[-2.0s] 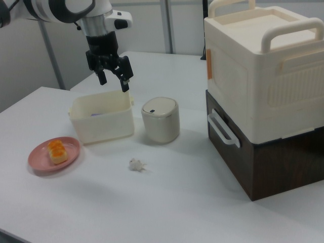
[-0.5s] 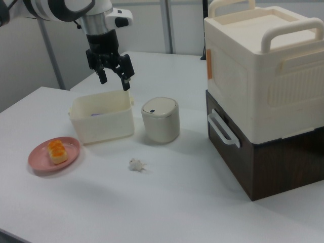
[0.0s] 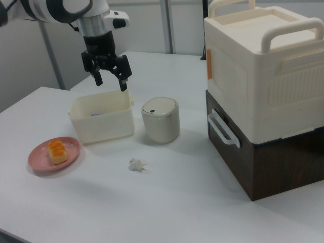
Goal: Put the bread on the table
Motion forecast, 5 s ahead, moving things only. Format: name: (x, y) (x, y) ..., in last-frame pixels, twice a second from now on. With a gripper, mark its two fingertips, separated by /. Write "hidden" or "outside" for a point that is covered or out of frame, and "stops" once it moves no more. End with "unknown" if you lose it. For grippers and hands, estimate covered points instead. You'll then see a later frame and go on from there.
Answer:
bread with orange top: (58, 152) (58, 152) (58, 152) (58, 152) (58, 152) (58, 152) (58, 152) (58, 151) (60, 150) (63, 147) (61, 139)
black robot gripper: (99, 85)/(124, 90) (96, 88)/(121, 92) (89, 97)/(114, 98) (68, 118)/(94, 113) (46, 140)/(73, 129) (44, 151)/(66, 140) (45, 154)/(66, 144) (47, 154)/(67, 146) (54, 153)/(68, 147) (63, 147)/(66, 145) (58, 138)/(64, 136)

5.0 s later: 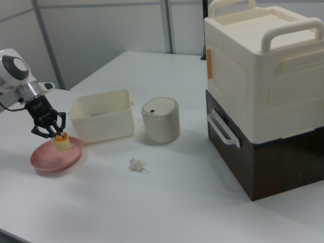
bread with orange top: (60, 139) (82, 152) (104, 165) (109, 171) (102, 170) (102, 174) stops
black robot gripper: (57, 138)/(63, 135) (78, 150)/(85, 148) (99, 162)/(106, 160) (104, 168)/(113, 166) (94, 168)/(108, 167) (88, 152)/(112, 143) (95, 132)/(121, 125) (104, 111)/(131, 110) (114, 91)/(140, 95) (114, 82)/(139, 88) (111, 76)/(135, 83)

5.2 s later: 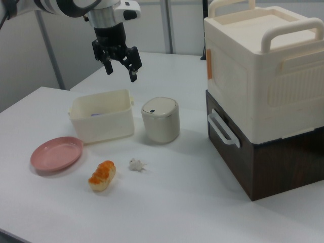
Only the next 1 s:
black robot gripper: (110, 73)/(134, 81) (109, 79)/(132, 87) (108, 85)/(131, 93)

